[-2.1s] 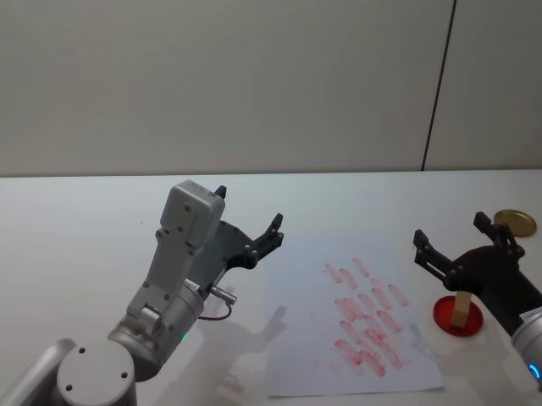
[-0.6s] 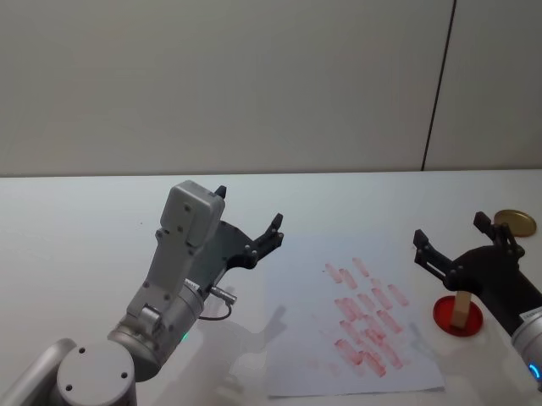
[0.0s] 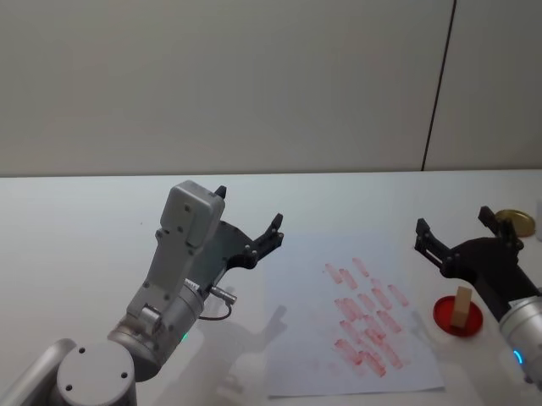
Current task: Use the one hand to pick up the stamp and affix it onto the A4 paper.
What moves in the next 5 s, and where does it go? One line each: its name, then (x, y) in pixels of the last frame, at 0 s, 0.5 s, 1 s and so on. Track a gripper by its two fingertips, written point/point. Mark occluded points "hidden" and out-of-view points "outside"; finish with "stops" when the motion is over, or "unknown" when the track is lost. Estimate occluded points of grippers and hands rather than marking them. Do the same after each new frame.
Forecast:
wooden stamp: (461, 309) hidden hidden (461, 309) (461, 309) (464, 308) (467, 308) (470, 307) (479, 306) (472, 300) (459, 271)
round red ink pad: (458, 316) (458, 316) (458, 316) (458, 316) (458, 316) (460, 316) (462, 316) (463, 316) (465, 316) (458, 311) (459, 299)
robot's right gripper: (418, 227)/(477, 214) (414, 236)/(474, 230) (416, 270)/(475, 270) (420, 289)/(479, 292) (420, 294)/(478, 299) (435, 300)/(471, 303) (456, 307)/(469, 308) (459, 308)/(472, 309) (469, 308)/(483, 310) (462, 302)/(475, 304) (454, 274)/(467, 275)

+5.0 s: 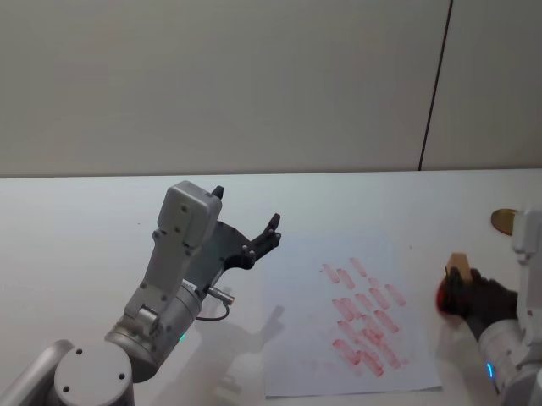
wooden stamp: (459, 271) (436, 237) (386, 245) (347, 262) (316, 285) (313, 285) (311, 285) (309, 278) (316, 240) (344, 221) (381, 244)
round red ink pad: (459, 299) (448, 313) hidden hidden (442, 311) (439, 312) (436, 312) (437, 307) (438, 305) hidden hidden
robot's right gripper: (454, 274)/(467, 275) (432, 243)/(446, 243) (382, 248)/(394, 245) (330, 272)/(340, 267) (312, 290)/(322, 286) (309, 293)/(319, 288) (307, 298)/(316, 293) (306, 290)/(315, 285) (310, 246)/(320, 240) (343, 226)/(354, 221) (376, 256)/(388, 252)

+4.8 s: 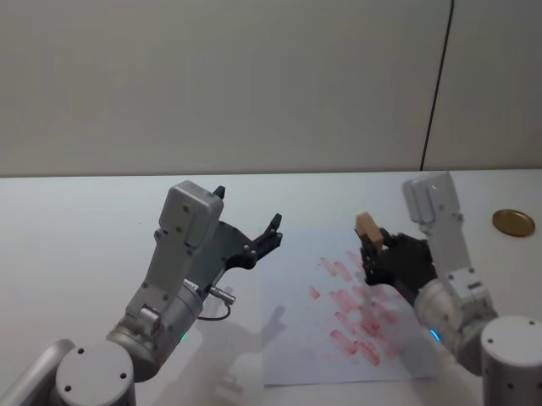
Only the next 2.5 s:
wooden stamp: (369, 231) (400, 265) (425, 279) (451, 293) stops
robot's right gripper: (364, 241)/(375, 237) (392, 273)/(404, 269) (425, 285)/(438, 282) (441, 301)/(454, 299) (425, 303)/(462, 297) (424, 277)/(481, 267)

